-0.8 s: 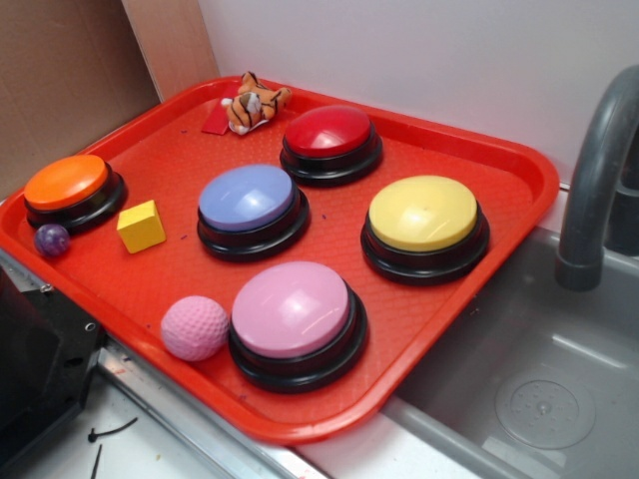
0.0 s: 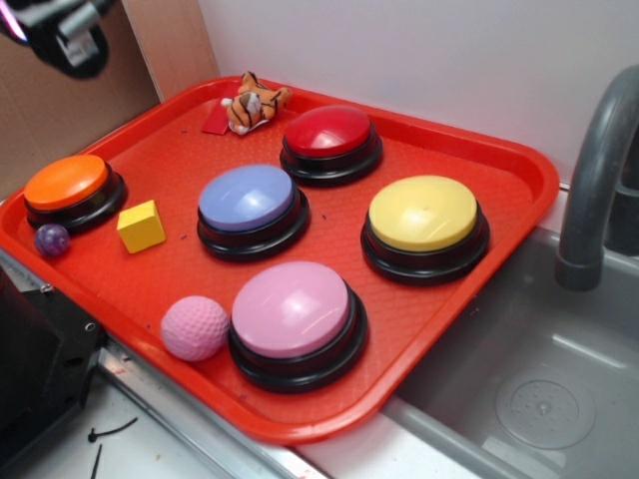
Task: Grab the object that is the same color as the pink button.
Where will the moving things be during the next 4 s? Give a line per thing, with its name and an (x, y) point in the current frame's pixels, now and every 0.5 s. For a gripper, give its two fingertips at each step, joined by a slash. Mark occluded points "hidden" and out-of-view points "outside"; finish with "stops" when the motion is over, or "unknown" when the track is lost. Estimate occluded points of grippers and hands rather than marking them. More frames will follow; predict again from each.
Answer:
pink golf ball: (195, 327) (195, 327) (195, 327) (195, 326) (195, 321) (197, 320) (193, 296) (168, 184) (113, 50)
robot's right gripper: (48, 40)/(95, 60) (145, 148)/(180, 183) (187, 248)/(213, 294) (185, 304)/(210, 359) (170, 300)/(196, 346) (182, 310)/(196, 333) (193, 305)/(203, 321) (163, 186)/(178, 194) (98, 47)/(118, 50)

